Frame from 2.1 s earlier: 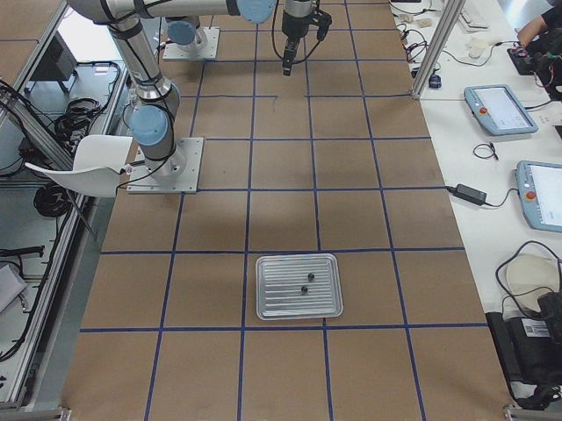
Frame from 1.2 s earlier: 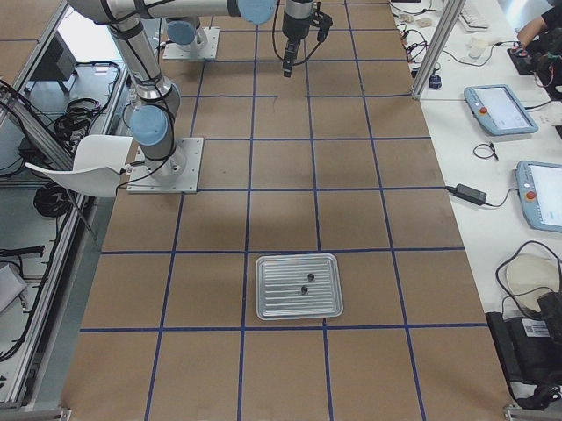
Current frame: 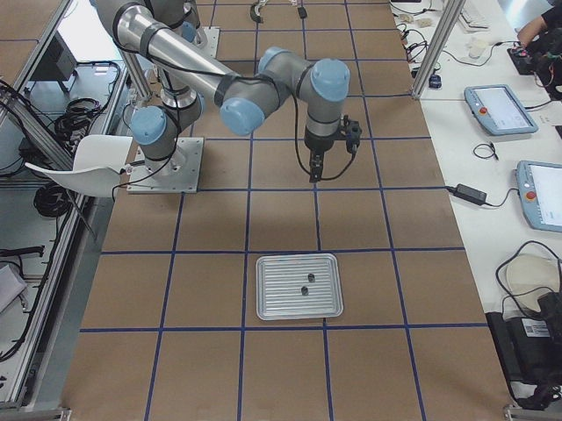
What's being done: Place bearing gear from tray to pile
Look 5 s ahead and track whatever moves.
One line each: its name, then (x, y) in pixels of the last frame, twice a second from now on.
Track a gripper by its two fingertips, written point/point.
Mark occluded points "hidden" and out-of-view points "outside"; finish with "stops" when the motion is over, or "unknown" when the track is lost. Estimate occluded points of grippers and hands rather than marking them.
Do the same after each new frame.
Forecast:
small black bearing gear: (311, 277) (311, 277) (311, 277) (311, 277) (311, 277) (312, 273) (313, 267) (316, 252) (331, 165) (318, 116) (300, 93)
robot's right gripper: (315, 155)/(313, 180) (315, 225)/(327, 251) (321, 256)/(339, 277) (313, 263)/(330, 284) (307, 266)/(321, 284) (308, 271)/(316, 282) (308, 273)/(312, 278) (318, 234)/(322, 240) (334, 147)/(336, 153) (316, 97)/(316, 102) (295, 90)/(296, 94)

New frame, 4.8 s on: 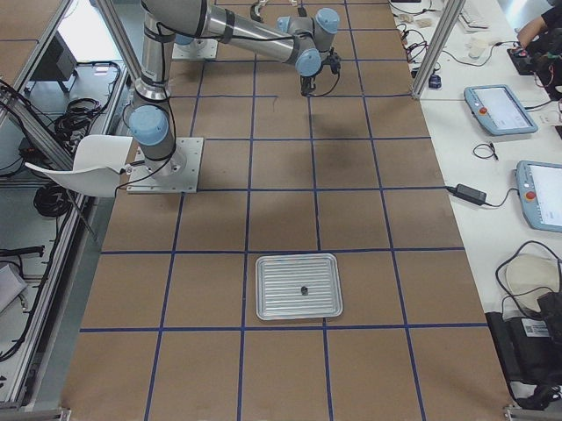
small black bearing gear: (304, 94) (293, 92) (286, 91) hidden hidden (286, 91) (286, 91) (286, 91) (286, 91) (286, 91) (295, 68)
robot's left gripper: outside outside outside outside (285, 37)/(285, 49) (287, 64)/(287, 77) (283, 75)/(284, 89) (283, 80)/(283, 93) (285, 83)/(285, 93) (287, 86)/(287, 90) (295, 69)/(295, 73)
robot's right gripper: (300, 90)/(301, 94) (287, 89)/(288, 93) (290, 85)/(291, 94) (318, 103)/(317, 119) (327, 155)/(323, 175) (315, 209)/(312, 234) (308, 257)/(306, 284) (311, 275)/(308, 301) (310, 279)/(308, 300) (308, 283)/(307, 295) (306, 285)/(306, 291)

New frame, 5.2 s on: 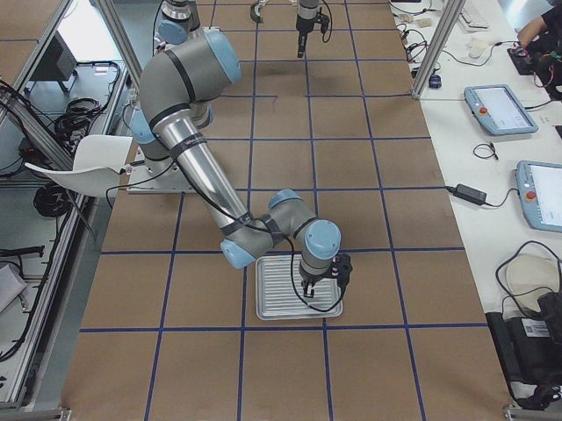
small black bearing gear: (300, 55) (293, 30) (289, 14) (289, 14) hidden hidden hidden hidden hidden hidden hidden
small black bearing gear: (306, 292) (316, 219) (317, 154) (297, 101) (285, 90) stops
robot's left gripper: (300, 50)/(300, 53) (295, 18)/(294, 20) (289, 8)/(288, 11) (288, 10)/(288, 12) (293, 3)/(291, 8) (302, 2)/(302, 8) (305, 17)/(306, 24) (298, 49)/(299, 57) (291, 73)/(292, 82) (286, 80)/(287, 90) (285, 82)/(286, 90)
robot's right gripper: (308, 281)/(307, 287) (319, 220)/(319, 226) (321, 145)/(320, 150) (300, 99)/(299, 103) (286, 85)/(284, 89) (290, 82)/(288, 88) (314, 72)/(308, 89) (318, 74)/(312, 93) (313, 79)/(307, 98) (303, 80)/(298, 97) (298, 74)/(295, 92)

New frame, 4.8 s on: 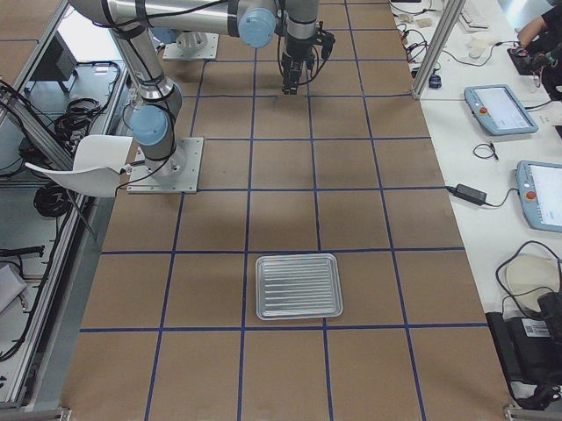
robot's left gripper: (286, 81)/(287, 90) (286, 85)/(286, 88) (291, 69)/(291, 73) (295, 26)/(294, 28) (290, 9)/(290, 11) (291, 13)/(291, 15) (291, 14)/(290, 16) (295, 5)/(294, 13) (296, 4)/(294, 13) (287, 9)/(287, 17) (287, 13)/(287, 20)

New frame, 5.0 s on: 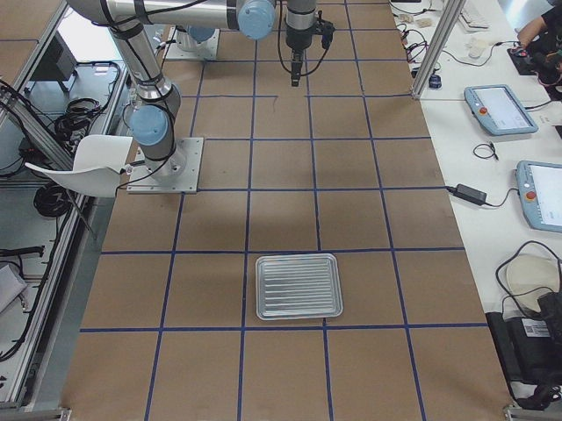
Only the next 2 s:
robot's left gripper: (287, 13)/(287, 20) (289, 13)/(289, 17) outside/(294, 7) outside outside

